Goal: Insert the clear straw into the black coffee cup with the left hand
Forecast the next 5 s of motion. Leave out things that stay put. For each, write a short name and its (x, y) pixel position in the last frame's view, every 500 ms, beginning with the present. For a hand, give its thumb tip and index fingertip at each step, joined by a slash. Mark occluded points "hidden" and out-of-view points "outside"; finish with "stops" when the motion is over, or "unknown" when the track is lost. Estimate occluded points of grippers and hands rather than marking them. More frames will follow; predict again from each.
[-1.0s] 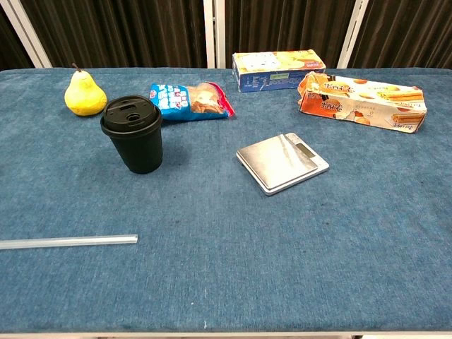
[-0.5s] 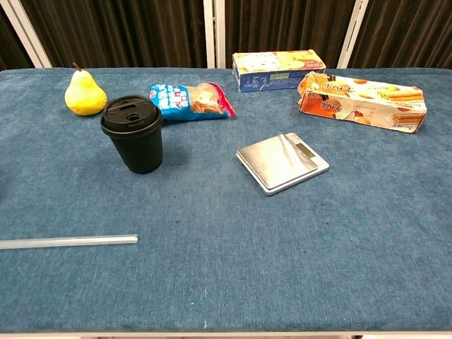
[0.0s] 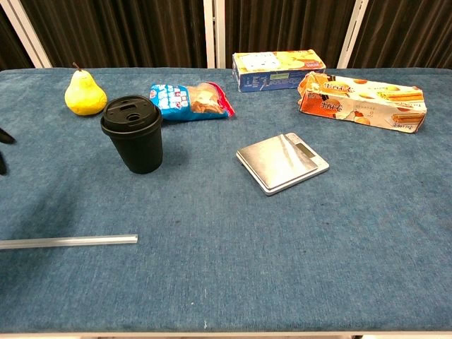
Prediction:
clear straw: (64, 242) (64, 242) (64, 242) (62, 241) (35, 201) (34, 91) (80, 2) (109, 8) (110, 20) (119, 43) (133, 100)
left robot hand: (0, 215)/(4, 172) (51, 251)/(72, 220) (74, 253)/(84, 232) (77, 248)/(83, 234) (55, 203)/(59, 192) (39, 88)/(44, 80) (72, 1)/(76, 0) (111, 12)/(109, 5) (115, 36)/(110, 26) (121, 51)/(119, 40) (117, 61)/(129, 43)

